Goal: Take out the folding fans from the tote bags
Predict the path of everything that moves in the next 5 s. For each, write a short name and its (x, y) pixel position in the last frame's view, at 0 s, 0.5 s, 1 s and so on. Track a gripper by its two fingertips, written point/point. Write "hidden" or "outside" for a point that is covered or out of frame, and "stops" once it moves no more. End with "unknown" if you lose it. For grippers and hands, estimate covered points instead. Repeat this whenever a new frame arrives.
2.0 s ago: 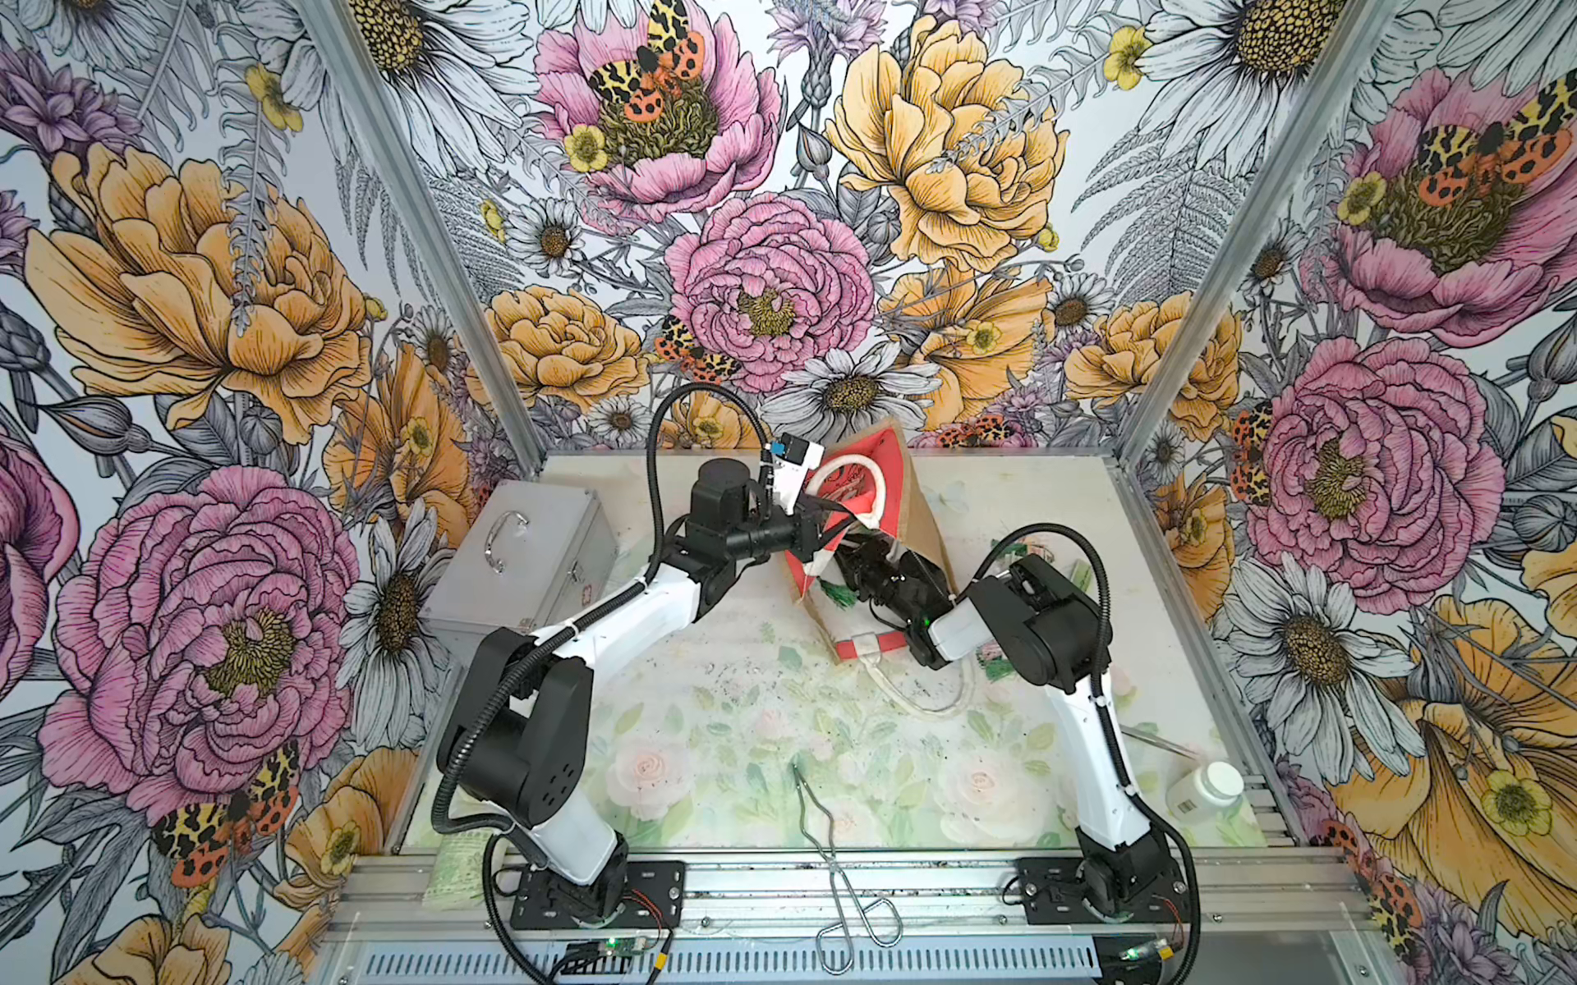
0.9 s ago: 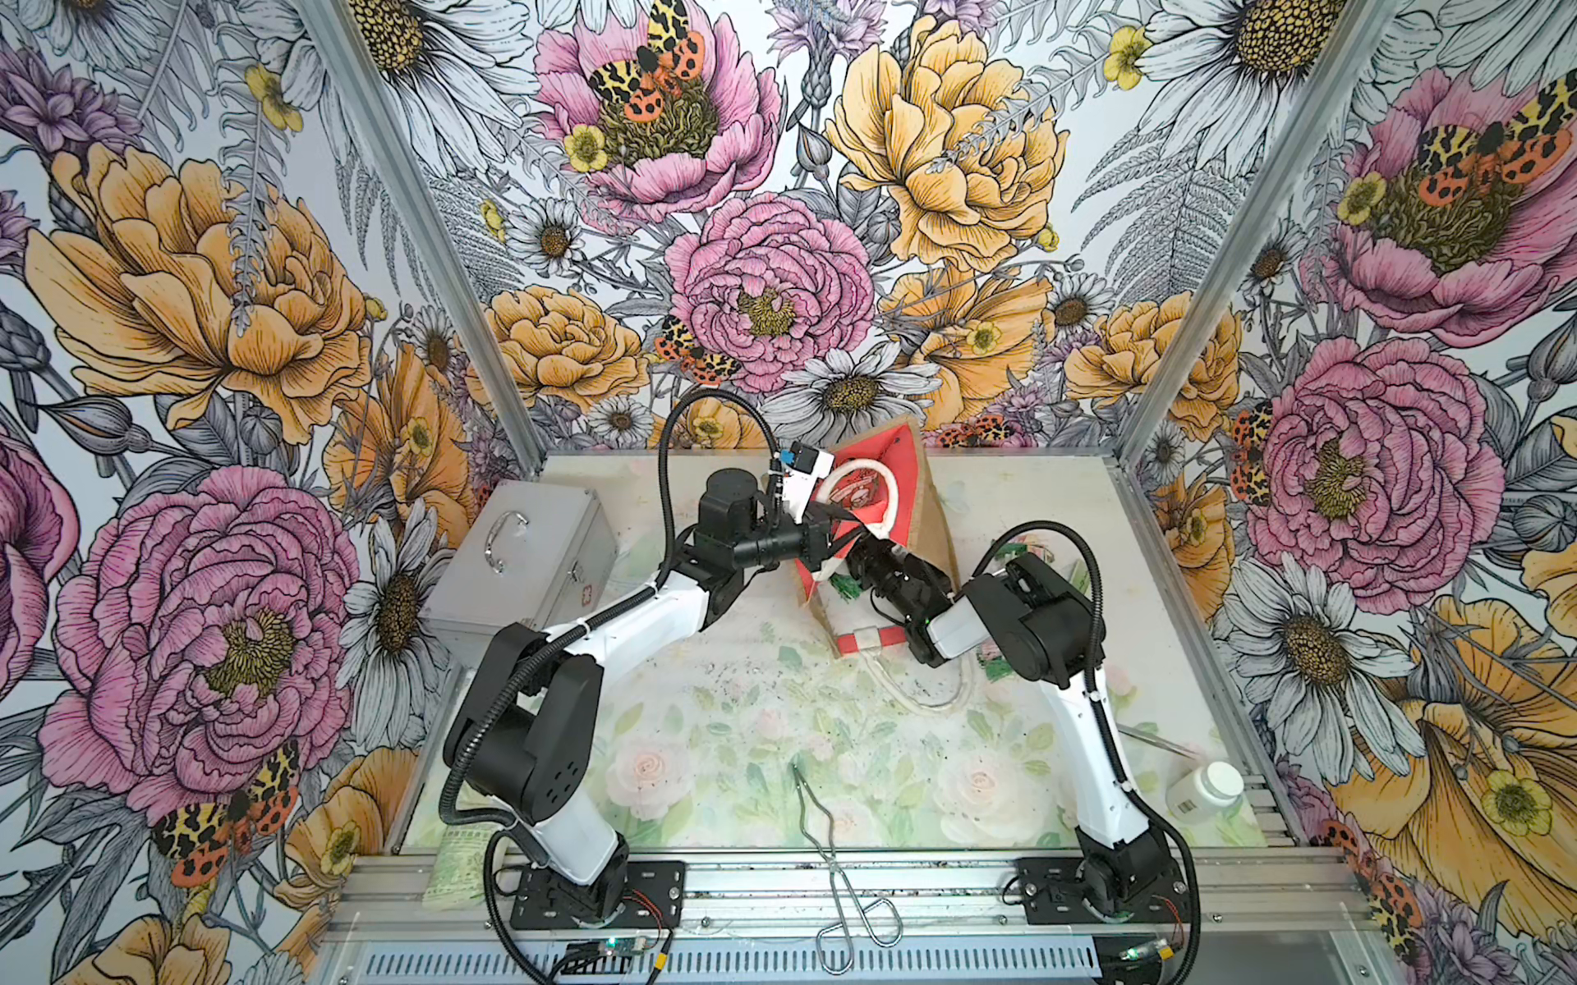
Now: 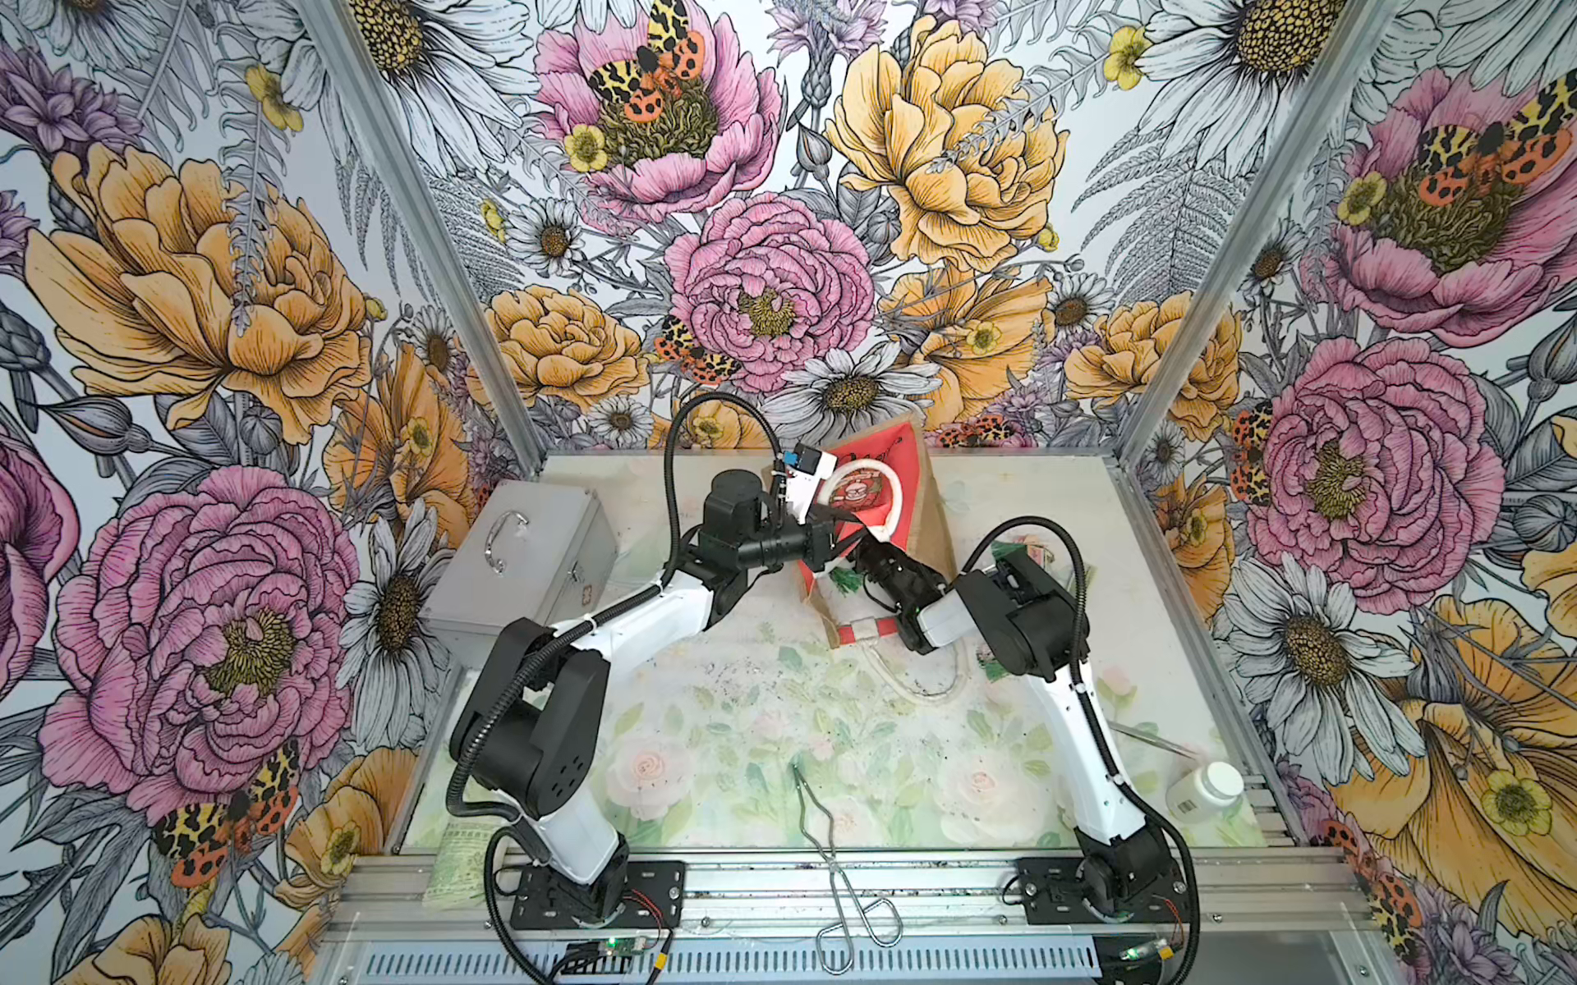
red and burlap tote bag: (877, 534) (860, 522) (827, 547) (826, 547) (838, 529) (840, 527) (835, 521) (830, 515) (824, 521) (822, 531) (826, 541)
robot's left gripper: (874, 524)/(874, 525) (854, 471)/(855, 471) (840, 472)/(840, 471) (835, 484)/(836, 484) (846, 495)/(846, 495) (853, 502)/(854, 502) (863, 502)/(863, 502) (873, 500)/(873, 501) (843, 475)/(844, 475) (830, 461)/(831, 461) (830, 472)/(831, 472)
robot's right gripper: (842, 501)/(841, 510) (820, 511)/(822, 515) (802, 570)/(813, 573) (825, 553)/(838, 561) (842, 548)/(850, 567) (836, 546)/(844, 563) (826, 533)/(832, 547) (829, 525)/(833, 536) (834, 539)/(838, 543) (839, 547)/(845, 549) (846, 572)/(863, 570)

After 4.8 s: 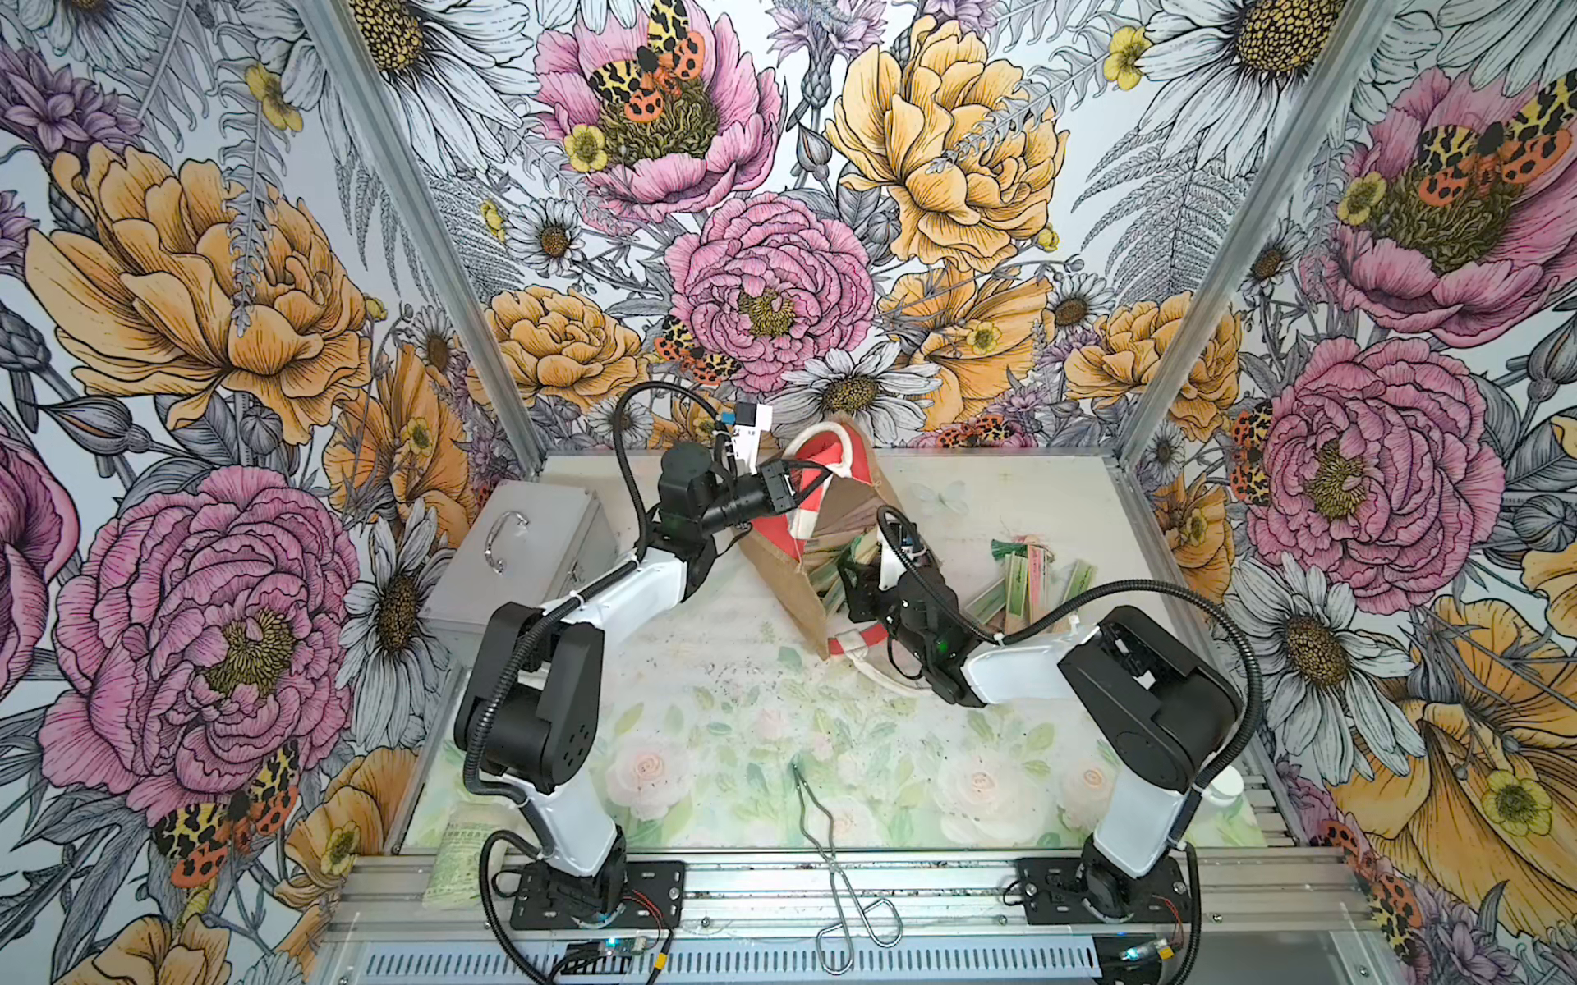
red and burlap tote bag: (825, 539) (827, 543) (828, 546) (829, 547) (830, 547) (828, 547) (820, 549) (824, 550) (832, 551) (839, 552) (852, 558)
light green folding fan: (833, 586) (833, 588) (837, 586) (840, 581) (840, 579) (842, 573) (841, 567) (846, 575) (852, 585) (857, 593) (864, 596)
robot's left gripper: (830, 468)/(831, 468) (831, 473)/(832, 473) (830, 474)/(830, 473) (828, 478)/(828, 478) (829, 477)/(830, 477) (828, 475)/(829, 475) (834, 487)/(835, 487) (828, 480)/(829, 480) (854, 482)/(855, 482) (872, 477)/(873, 477) (869, 469)/(869, 468)
robot's right gripper: (842, 562)/(856, 561) (842, 565)/(862, 561) (852, 560)/(873, 556) (870, 539)/(892, 534) (868, 539)/(880, 536) (871, 539)/(878, 537) (872, 537)/(875, 537) (876, 540)/(880, 538) (898, 549)/(903, 547) (888, 501)/(893, 499) (888, 513)/(892, 511)

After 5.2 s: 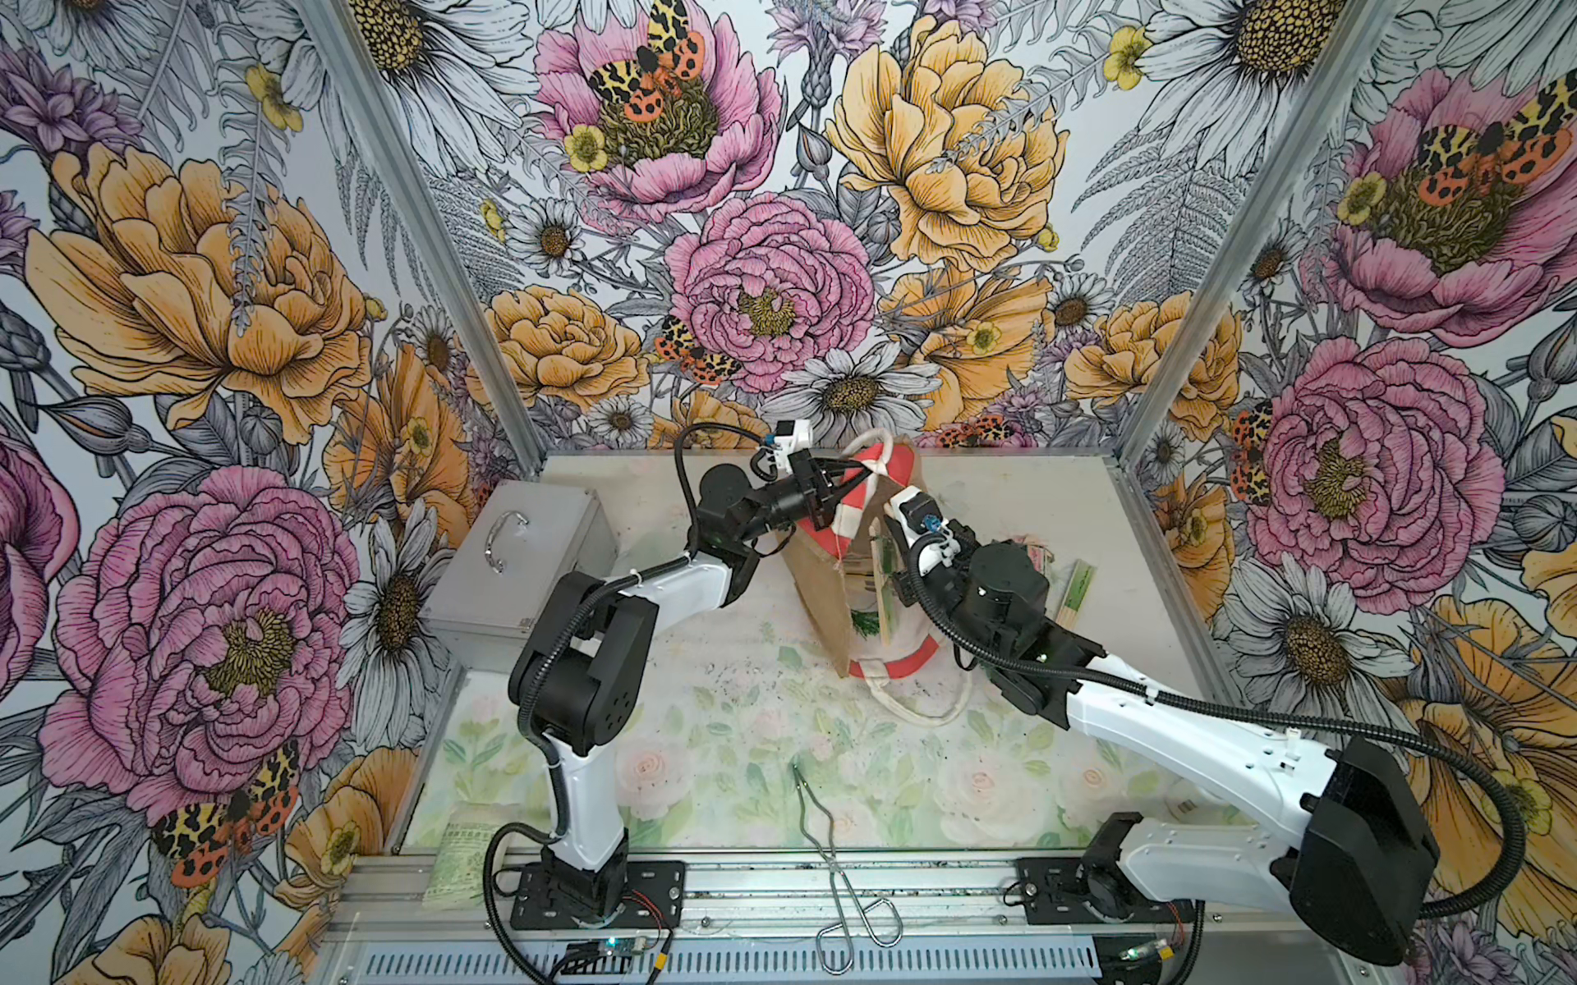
red and burlap tote bag: (860, 561) (894, 571) (883, 568) (886, 563) (883, 561) (888, 557) (893, 553) (898, 552) (902, 565) stops
light green folding fan: (870, 598) hidden (882, 616) hidden hidden hidden (917, 628) (919, 637) (923, 653) (908, 657) (903, 662)
robot's right gripper: (888, 517)/(893, 514) (891, 518)/(895, 515) (901, 497)/(905, 493) (871, 534)/(877, 530) (879, 564)/(911, 546) (905, 579)/(937, 566) (906, 583)/(946, 572) (894, 582)/(931, 578) (917, 613)/(954, 603) (928, 662)/(957, 655) (907, 669)/(931, 667)

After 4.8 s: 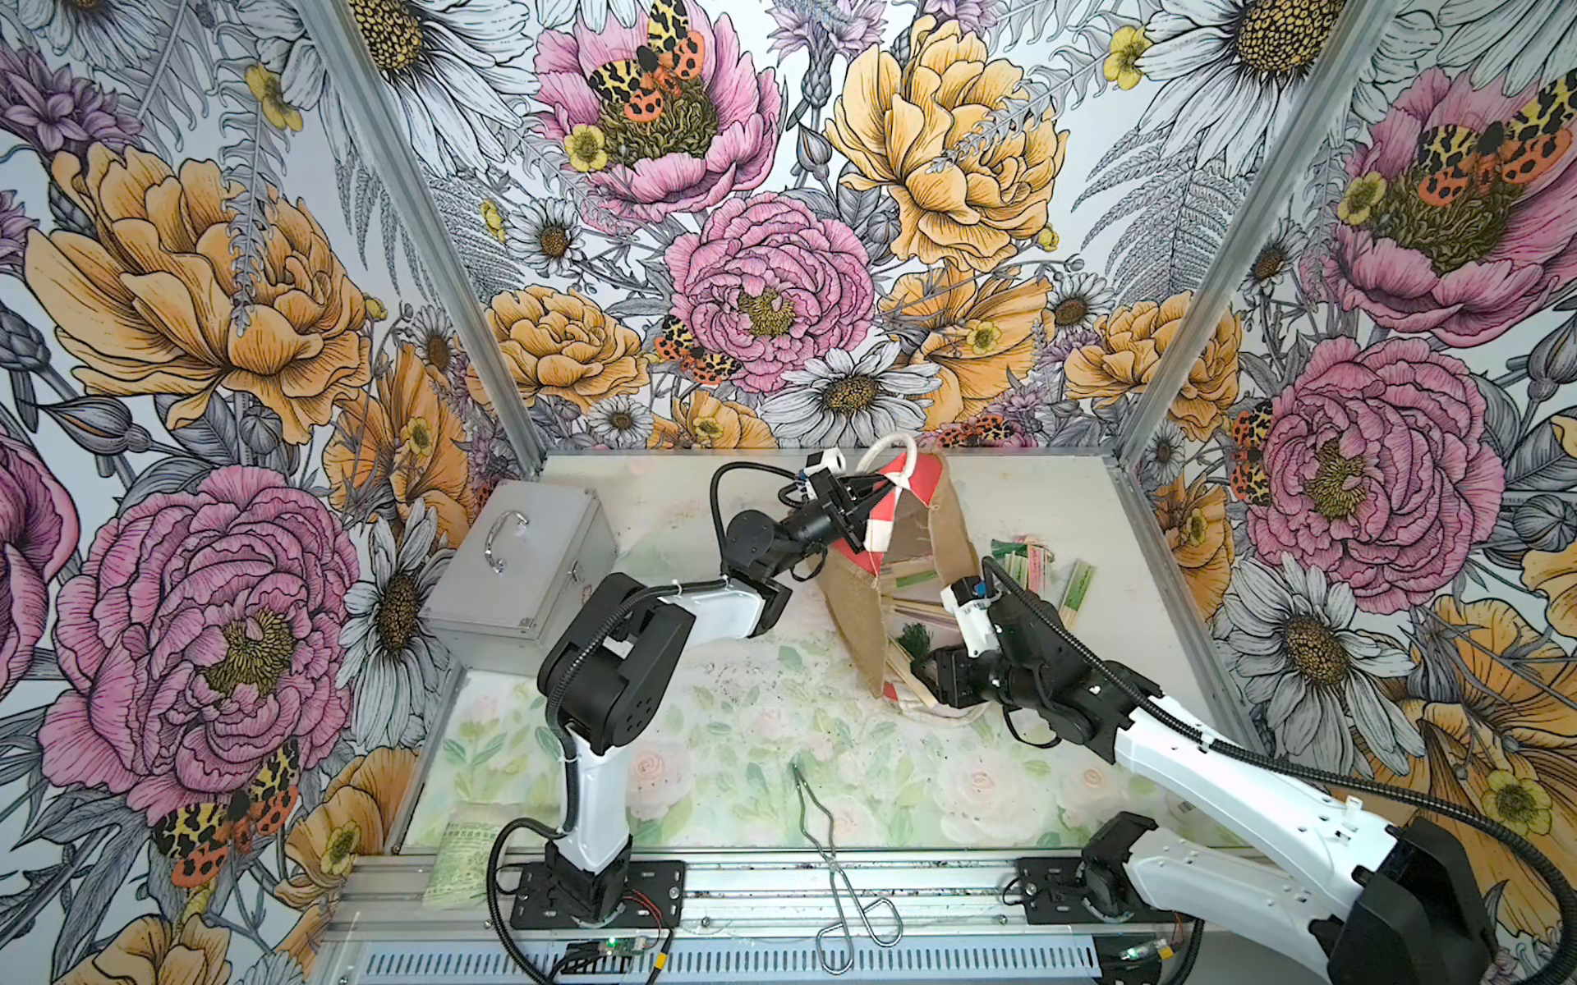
robot's left gripper: (903, 476)/(902, 475) (901, 474)/(900, 473) (902, 467)/(901, 466) (907, 468)/(906, 467) (912, 478)/(911, 477) (922, 489)/(921, 487) (928, 498)/(927, 497) stops

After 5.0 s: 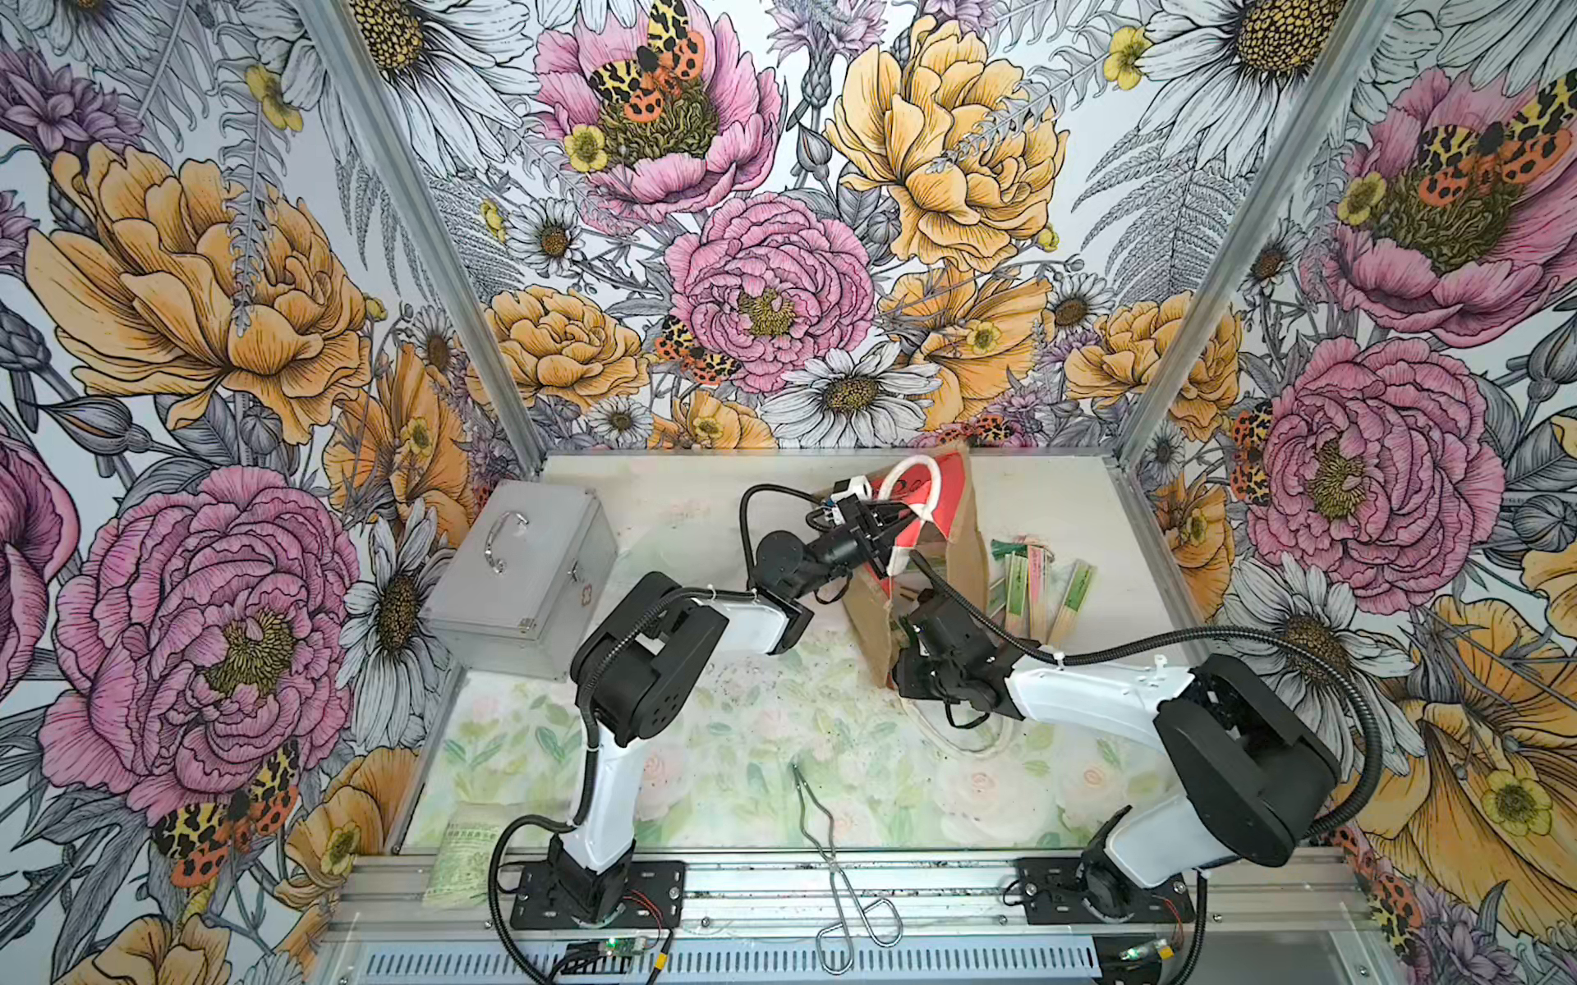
red and burlap tote bag: (917, 566) (912, 566) (897, 561) (885, 566) (875, 557) (877, 566) (880, 574) (881, 574) (877, 570) stops
light green folding fan: hidden (890, 618) (885, 596) (901, 594) (892, 561) (908, 517) (939, 476) (1028, 518) (1034, 607) stops
green folding fan with tassel: hidden hidden hidden (877, 638) (872, 625) (895, 682) (914, 733) (914, 741) (909, 736) stops
robot's left gripper: (930, 506)/(929, 505) (930, 506)/(929, 505) (867, 503)/(866, 502) (876, 492)/(875, 490) (859, 475)/(858, 474) (873, 489)/(872, 488) (892, 505)/(891, 504) (891, 507)/(890, 506) (871, 503)/(871, 502) stops
robot's right gripper: (895, 674)/(914, 675) (897, 670)/(901, 670) (892, 651)/(895, 651) (903, 647)/(906, 647) (897, 608)/(899, 609) (910, 631)/(912, 631) (922, 529)/(925, 528) (1033, 548)/(1037, 550) (1002, 599)/(1039, 612) (929, 689)/(961, 681) (899, 731)/(929, 714)

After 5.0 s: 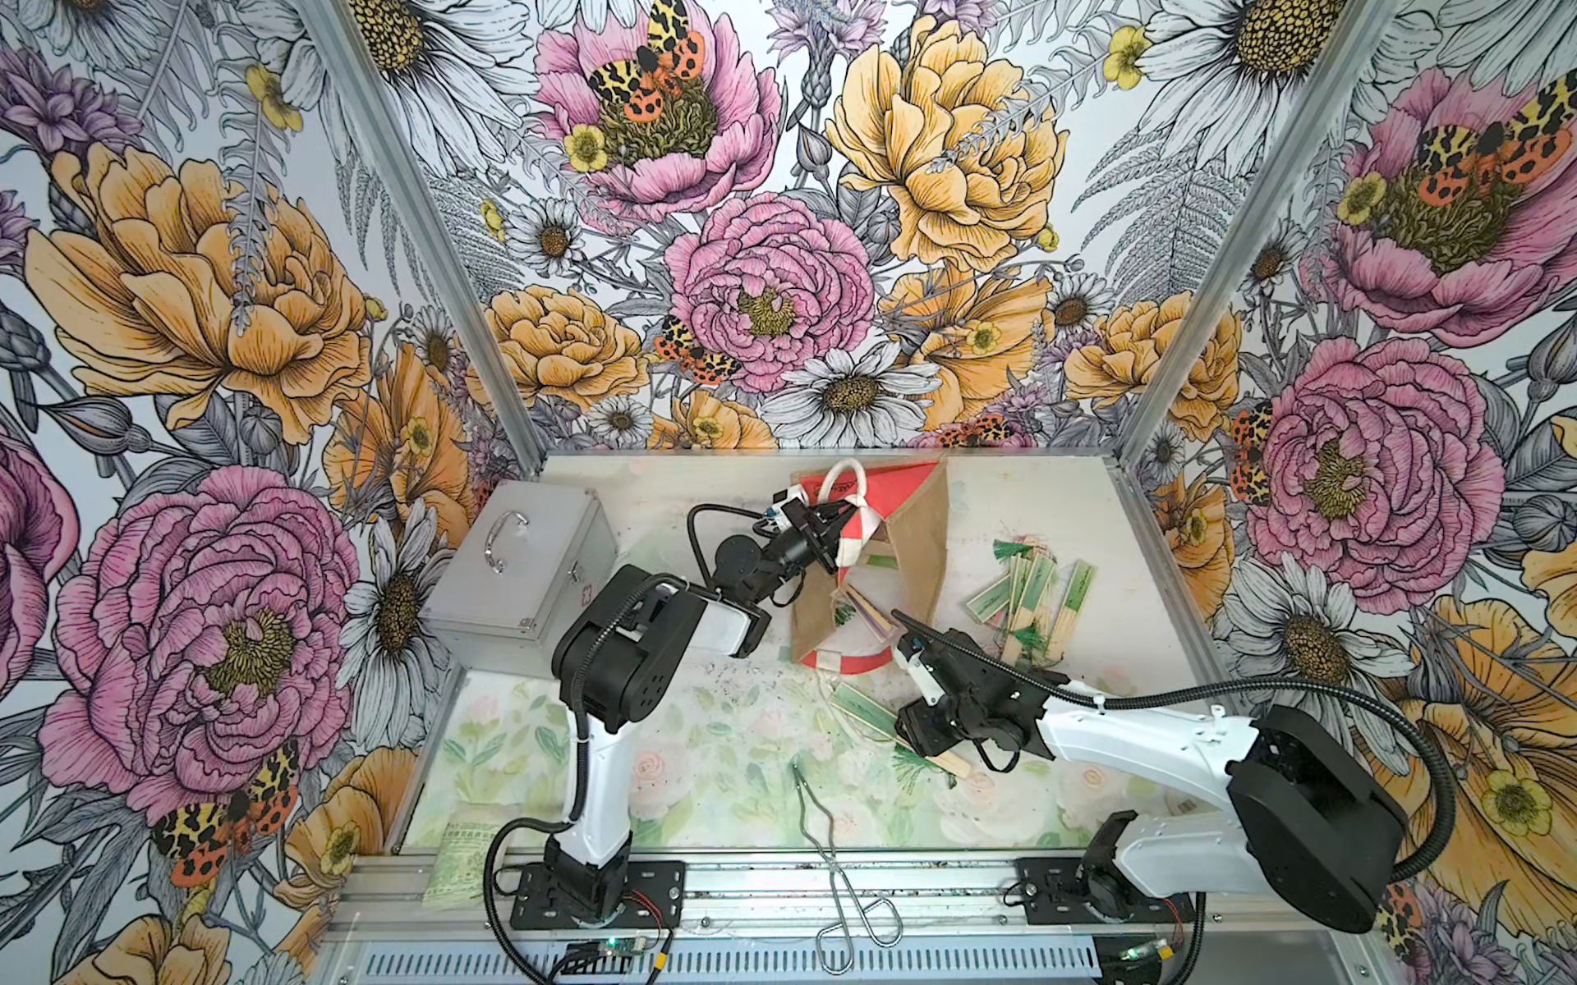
red and burlap tote bag: (870, 564) (860, 559) (857, 557) (854, 555) (841, 549) stops
green folding fan with tassel: (899, 729) (890, 741) (889, 744) (887, 747) (906, 724) (987, 650) (1036, 605) stops
dark brown folding fan: (867, 608) (848, 613) (844, 612) (839, 611) (827, 603) (816, 596) (817, 597) stops
robot's left gripper: (864, 499)/(863, 498) (852, 493)/(852, 492) (848, 491)/(848, 490) (849, 490)/(848, 488) (835, 484)/(835, 482) (822, 482)/(821, 481) (834, 474)/(833, 473) (841, 476)/(841, 474) stops
robot's right gripper: (897, 731)/(927, 713) (884, 744)/(914, 725) (876, 762)/(906, 742) (869, 761)/(893, 744) (876, 744)/(888, 736) (984, 642)/(997, 642) (1024, 590)/(1038, 594) (1012, 582)/(1045, 590) (887, 597)/(911, 585) (828, 611)/(852, 598) (843, 585)/(871, 573)

